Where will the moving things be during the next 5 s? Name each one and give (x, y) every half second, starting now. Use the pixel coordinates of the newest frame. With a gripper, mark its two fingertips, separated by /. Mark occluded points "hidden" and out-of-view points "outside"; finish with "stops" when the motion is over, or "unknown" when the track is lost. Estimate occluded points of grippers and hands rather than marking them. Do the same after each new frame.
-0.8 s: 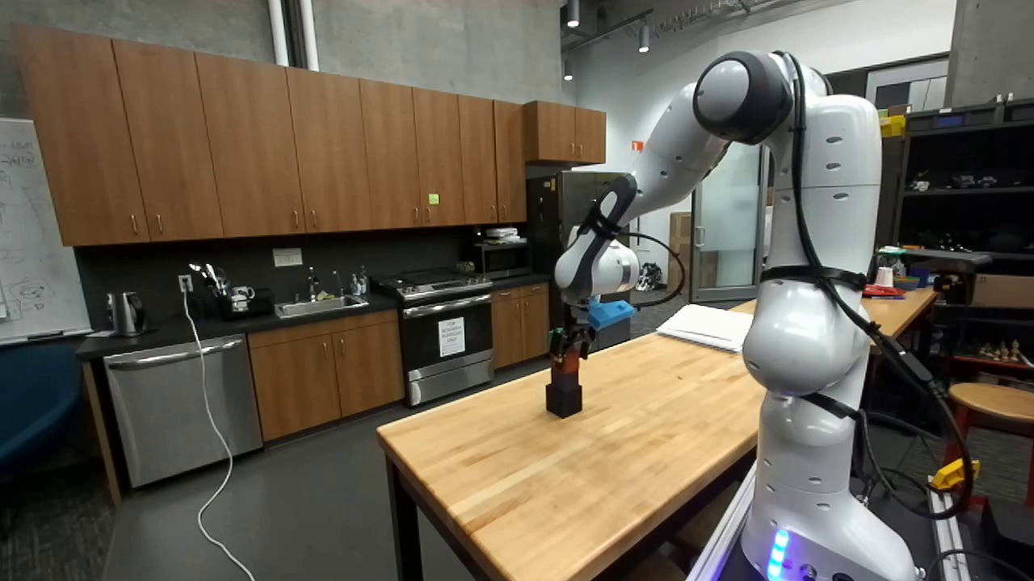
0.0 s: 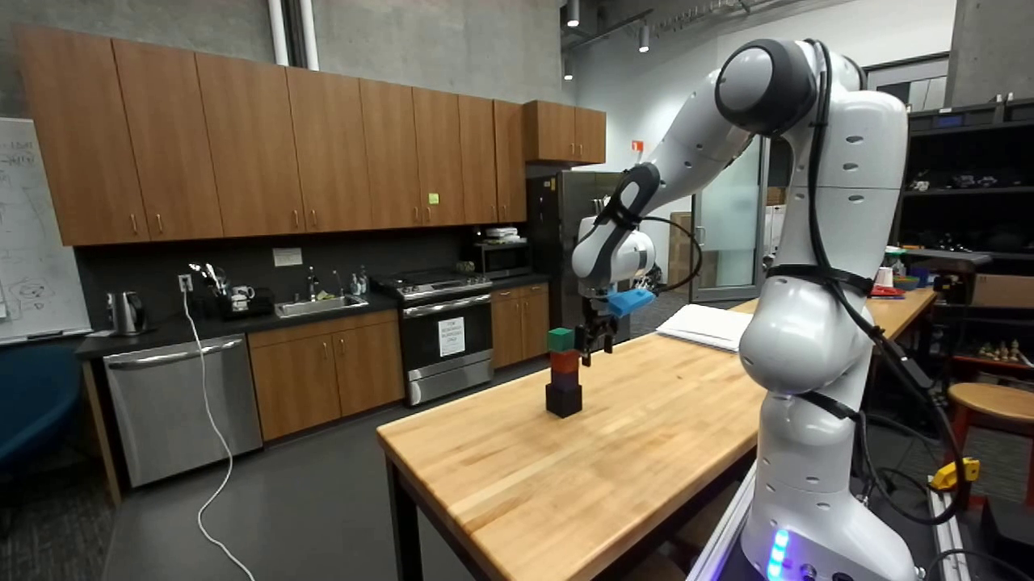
gripper: (607, 354)/(587, 366) (616, 349)/(595, 360) (601, 338)/(579, 348) (576, 315)/(553, 324) (553, 317)/(538, 323) (535, 321)/(534, 322) (533, 321)/(533, 321) (537, 328)/(536, 328) (543, 334)/(543, 334) stops

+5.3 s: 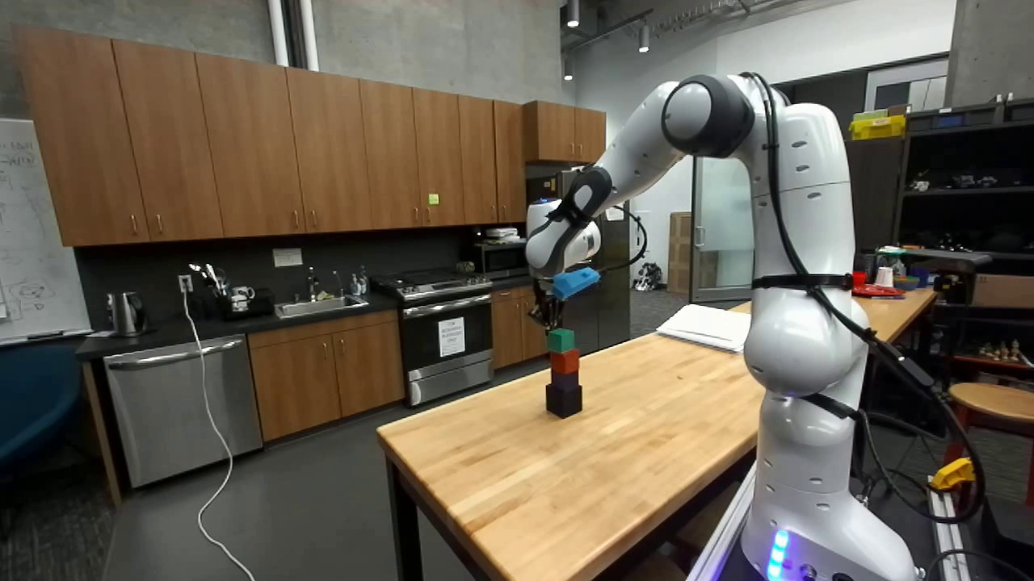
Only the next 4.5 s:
gripper: (551, 335)/(551, 335) (556, 339)/(556, 339) (559, 340)/(559, 340) (562, 339)/(562, 339) (560, 336)/(560, 337) (554, 327)/(554, 328) (557, 316)/(557, 316) (569, 318)/(569, 318) (586, 318)/(581, 321) (588, 318)/(579, 323)

